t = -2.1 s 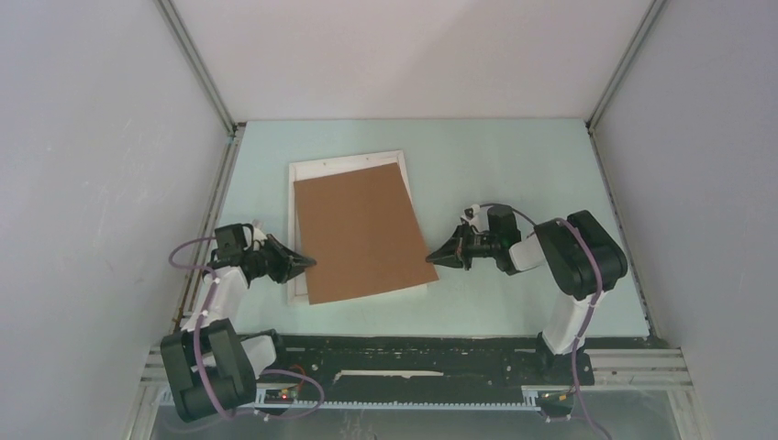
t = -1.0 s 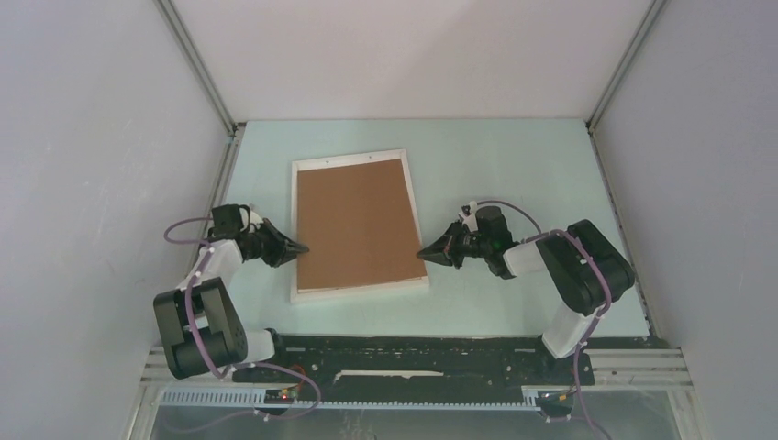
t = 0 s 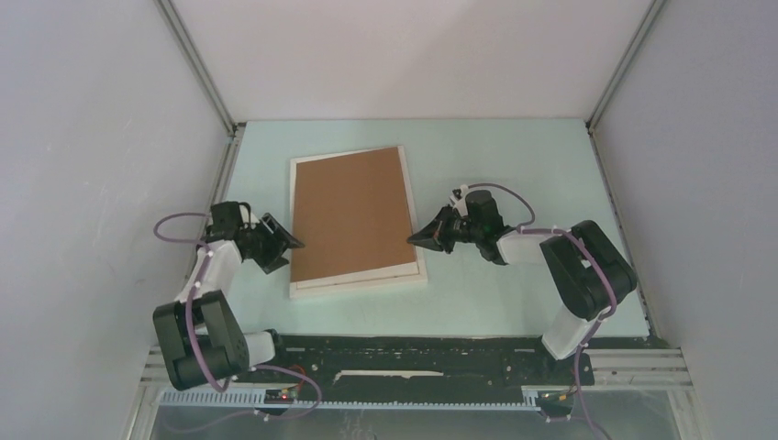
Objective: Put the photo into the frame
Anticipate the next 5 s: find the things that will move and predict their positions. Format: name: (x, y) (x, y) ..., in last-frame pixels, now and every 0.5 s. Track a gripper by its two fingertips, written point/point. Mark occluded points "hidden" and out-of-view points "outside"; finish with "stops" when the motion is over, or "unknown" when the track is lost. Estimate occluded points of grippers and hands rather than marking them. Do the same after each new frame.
robot's left gripper: (288, 261)/(302, 245) (270, 253)/(291, 231) (277, 246)/(296, 223) (287, 253)/(303, 228) (289, 255)/(304, 230) (287, 256)/(306, 232) (317, 284)/(332, 259) (325, 280)/(340, 255) (316, 267)/(333, 244) (289, 255)/(305, 230) (292, 252)/(307, 229)
robot's right gripper: (409, 240)/(409, 240) (410, 241)/(410, 241) (418, 239)/(418, 239) (409, 246)/(409, 246) (408, 242)/(411, 244) (409, 241)/(430, 241) (410, 262)/(431, 258) (410, 265)/(431, 263) (409, 257)/(429, 258) (412, 251)/(422, 257) (410, 255)/(418, 260)

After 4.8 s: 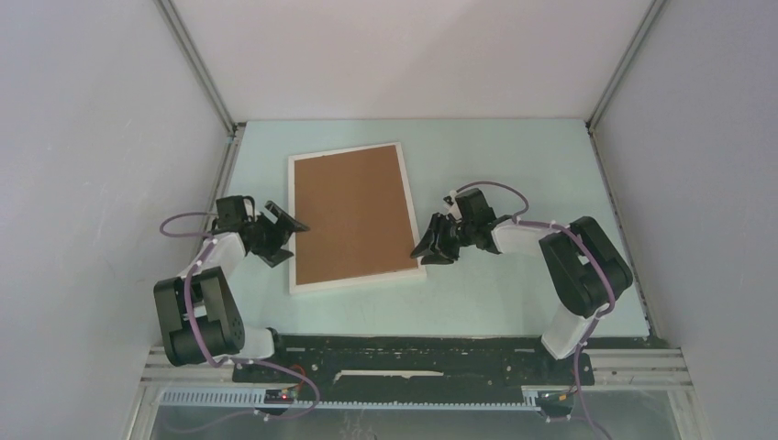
robot's left gripper: (292, 253)/(307, 229) (293, 252)/(307, 230) (290, 253)/(305, 230) (288, 256)/(304, 232) (273, 255)/(287, 229) (274, 255)/(288, 229) (277, 259)/(291, 232) (282, 260)/(294, 233) stops
robot's right gripper: (412, 255)/(421, 260) (410, 256)/(414, 259) (398, 246)/(400, 247) (389, 233)/(389, 233) (387, 234)/(404, 237) (401, 242)/(423, 243) (400, 246)/(410, 246) (391, 247)/(396, 248) (387, 228)/(401, 231) (400, 219)/(417, 223) (396, 271)/(410, 275)

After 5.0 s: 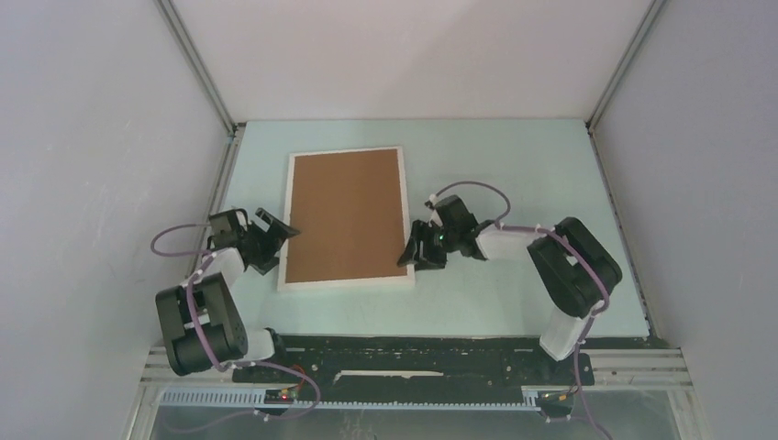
brown backing board: (346, 216) (368, 242) stops
white picture frame: (346, 219) (367, 243) stops
robot's left gripper: (284, 257)/(299, 232) (290, 264)/(308, 239) (291, 235)/(308, 211) (300, 238)/(316, 216) (285, 236)/(304, 212) (304, 295)/(319, 265) (314, 300)/(331, 271) (317, 307)/(335, 278) (316, 315)/(334, 286) stops
robot's right gripper: (398, 263)/(412, 267) (420, 267)/(436, 274) (428, 172)/(442, 178) (424, 167)/(435, 170) (423, 173)/(429, 176) stops

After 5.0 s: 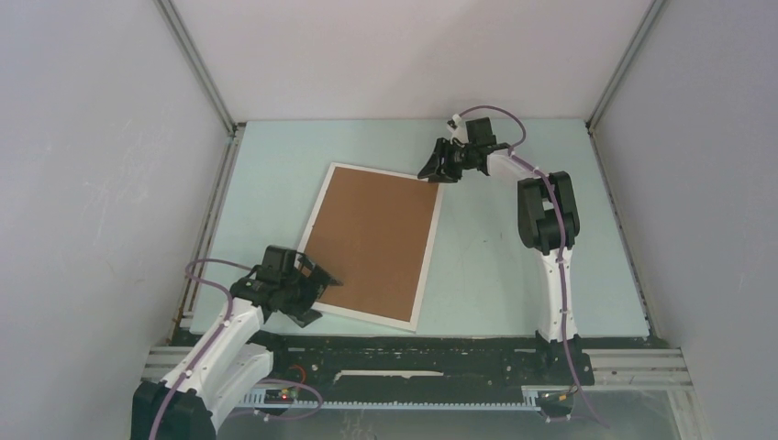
brown backing board: (368, 243) (368, 243) (368, 245) (365, 246) (367, 246) (369, 246) (371, 244) (371, 244) (374, 241) (377, 236) (380, 232)
white picture frame: (367, 244) (367, 245) (367, 246) (365, 250) (366, 249) (368, 247) (369, 246) (370, 246) (372, 242) (376, 237) (379, 233)
robot's left gripper: (321, 312)/(339, 284) (321, 312)/(339, 283) (321, 314)/(339, 285) (321, 318)/(338, 289) (321, 317)/(338, 289) (321, 318)/(339, 289) (323, 310)/(341, 281) (323, 309)/(341, 281) (323, 309)/(341, 281) (324, 309)/(341, 281) (341, 297)/(361, 274)
robot's right gripper: (420, 176)/(429, 180) (420, 175)/(429, 178) (419, 181)/(427, 184) (416, 175)/(423, 179) (412, 183)/(425, 186) (410, 185)/(421, 188) (408, 198)/(427, 200) (390, 189)/(409, 190) (395, 187)/(413, 190) (410, 197)/(428, 201) (411, 181)/(430, 185)

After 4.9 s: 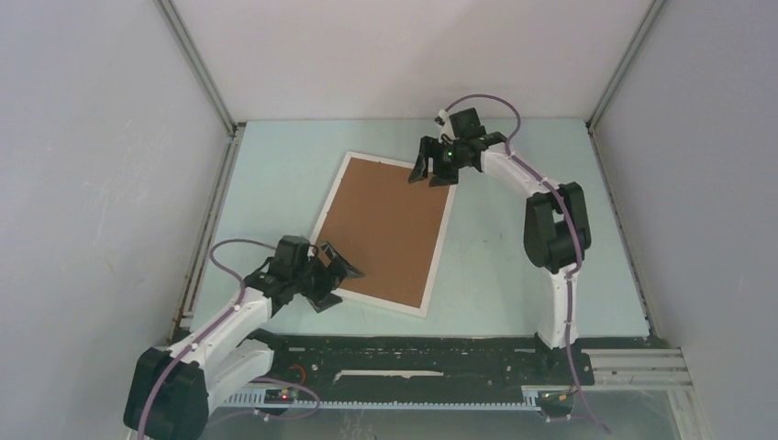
brown backing board: (381, 232) (377, 232) (376, 232) (386, 240) (397, 248) stops
white picture frame: (379, 233) (377, 233) (376, 233) (386, 240) (397, 248) stops
robot's left gripper: (341, 297)/(361, 274) (291, 228)/(317, 209) (304, 215)/(327, 200) (331, 247)/(352, 232) (327, 192)/(340, 184) (331, 203)/(338, 199) stops
robot's right gripper: (411, 181)/(430, 185) (442, 210)/(458, 216) (434, 217)/(449, 223) (443, 231)/(459, 237) (449, 231)/(462, 236) (448, 230)/(460, 235) (450, 231)/(460, 235) (452, 225)/(460, 229) stops

